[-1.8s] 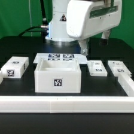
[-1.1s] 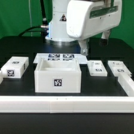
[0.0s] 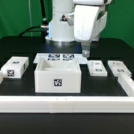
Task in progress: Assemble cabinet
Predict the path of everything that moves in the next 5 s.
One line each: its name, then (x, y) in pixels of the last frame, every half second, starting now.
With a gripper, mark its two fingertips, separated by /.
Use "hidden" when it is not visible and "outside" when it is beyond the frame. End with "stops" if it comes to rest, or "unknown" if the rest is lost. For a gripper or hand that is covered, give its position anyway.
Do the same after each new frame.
white cabinet body: (58, 75) (58, 75) (58, 75) (58, 75) (58, 75) (58, 75) (56, 74) (55, 73) (62, 77) (68, 80) (78, 82)
gripper: (87, 55)/(94, 47) (78, 59)/(76, 50) (72, 60)/(70, 52) (66, 61)/(65, 54) (69, 68)/(69, 60) (69, 69)/(69, 62) (69, 65)/(69, 65) (68, 65)/(68, 65) (72, 70)/(72, 69) (81, 71)/(81, 71) (87, 73)/(87, 72)

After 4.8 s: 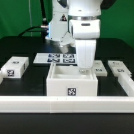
white cabinet body: (72, 82) (88, 84) (101, 85) (106, 85) (108, 85) stops
gripper: (82, 72)/(82, 71) (96, 75)/(96, 74) (107, 75)/(107, 74) (109, 75)/(108, 74) (112, 74)/(112, 73) (114, 78)/(109, 69) (115, 80)/(108, 67) (117, 61)/(111, 52) (119, 59)/(113, 50) (125, 61)/(120, 53) (123, 68)/(118, 59)

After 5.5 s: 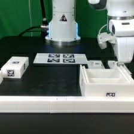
white cabinet body: (107, 85) (107, 85) (107, 85) (107, 85) (107, 85) (107, 85) (106, 85) (106, 85) (106, 84) (105, 84) (104, 84)
white cabinet door with handle: (119, 68) (119, 67) (118, 65) (115, 59) (108, 59) (107, 60) (106, 60) (107, 61) (108, 62) (109, 65) (110, 67)
gripper: (121, 68)/(118, 61) (119, 65)/(118, 65) (118, 61)/(118, 60) (114, 54)/(113, 53) (108, 54)/(108, 53) (107, 55)/(106, 54) (105, 55)/(105, 55) (107, 57)/(107, 56) (107, 57)/(107, 57) (108, 61)/(108, 60) (109, 62)/(108, 61)

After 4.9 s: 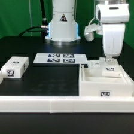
white cabinet door with handle: (110, 67) (110, 70) (112, 76) stops
gripper: (109, 62)/(108, 61) (109, 64)/(109, 63) (111, 70)/(111, 69) (111, 71)/(110, 69) (112, 76)/(109, 65) (112, 65)/(109, 55) (111, 58)/(109, 50) (110, 58)/(108, 50) (105, 59)/(102, 51) (103, 61)/(100, 53) (100, 67)/(98, 58)

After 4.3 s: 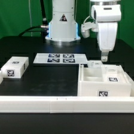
white cabinet body: (103, 84) (103, 84) (103, 84) (103, 84) (103, 84) (103, 84) (103, 84) (103, 84) (103, 84) (105, 85) (107, 85)
white cabinet door with handle: (112, 76) (112, 76) (112, 76) (112, 76) (112, 76) (112, 76) (112, 76) (112, 76) (112, 76) (114, 76) (116, 76)
white cabinet door with handle: (97, 68) (97, 68) (97, 68) (97, 68) (97, 68) (96, 63) (92, 58) (86, 56) (87, 58) (89, 60) (92, 62)
gripper: (105, 59)/(102, 52) (101, 64)/(99, 56) (99, 69)/(98, 59) (99, 66)/(98, 62) (98, 65)/(98, 64) (98, 62)/(98, 61) (95, 53)/(95, 53) (87, 52)/(87, 51) (88, 54)/(88, 53) (92, 56)/(92, 55) (94, 57)/(94, 57)

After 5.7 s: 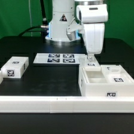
white cabinet body: (107, 85) (107, 85) (106, 85) (105, 86) stops
white cabinet door with handle: (116, 76) (116, 76) (115, 77) (114, 77) stops
white cabinet door with handle: (90, 63) (90, 64) (91, 68) (91, 70) (93, 76) stops
gripper: (90, 59)/(90, 58) (90, 60)/(90, 59) (91, 63)/(91, 62) (91, 65)/(91, 64) (94, 71)/(93, 70) (94, 73)/(93, 70) (96, 78)/(91, 66) (92, 63)/(94, 54) (92, 61)/(98, 52) (88, 60)/(109, 53) (89, 58)/(117, 55)

